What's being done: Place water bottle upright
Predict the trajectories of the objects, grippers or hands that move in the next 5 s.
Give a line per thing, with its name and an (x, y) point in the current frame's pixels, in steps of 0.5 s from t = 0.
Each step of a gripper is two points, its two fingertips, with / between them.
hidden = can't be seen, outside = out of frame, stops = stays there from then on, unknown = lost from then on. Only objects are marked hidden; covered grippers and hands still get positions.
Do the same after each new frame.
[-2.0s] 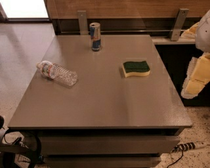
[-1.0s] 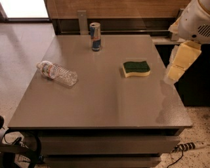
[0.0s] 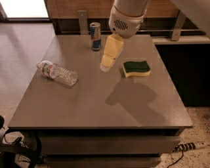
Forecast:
robot gripper with yellow fingers: (104, 70)/(126, 29) (95, 69)/(118, 31) (85, 69)/(110, 34) (73, 72)/(101, 40) (61, 74)/(92, 45) (51, 77)/(83, 50) (46, 80)/(77, 54) (43, 82)/(74, 55) (45, 81)/(70, 59) (51, 79)/(66, 63) (53, 77)/(63, 65)

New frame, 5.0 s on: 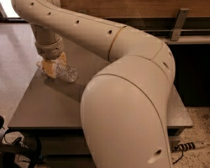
clear plastic water bottle: (58, 71) (58, 71) (56, 63) (55, 55) (57, 51) (56, 48) (51, 48) (51, 48) (51, 50) (52, 47) (50, 44)
robot gripper with yellow fingers: (53, 77)/(63, 65) (53, 78)/(63, 66) (53, 71)/(62, 57) (53, 63)/(62, 48) (55, 60)/(63, 45) (55, 59)/(63, 43) (50, 59)/(57, 41) (49, 59)/(57, 41) (48, 60)/(57, 44) (47, 57)/(57, 42) (44, 53)/(55, 40)

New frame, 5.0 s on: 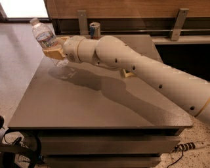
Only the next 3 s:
clear plastic water bottle: (50, 44) (49, 47) (49, 51) (50, 55) (52, 56) (53, 57) (53, 56)
robot gripper with yellow fingers: (44, 53)/(55, 40) (43, 55)/(54, 42) (43, 60)/(55, 47) (44, 64)/(55, 52) (45, 65)/(57, 53) (46, 65)/(58, 54) (46, 65)/(59, 53)

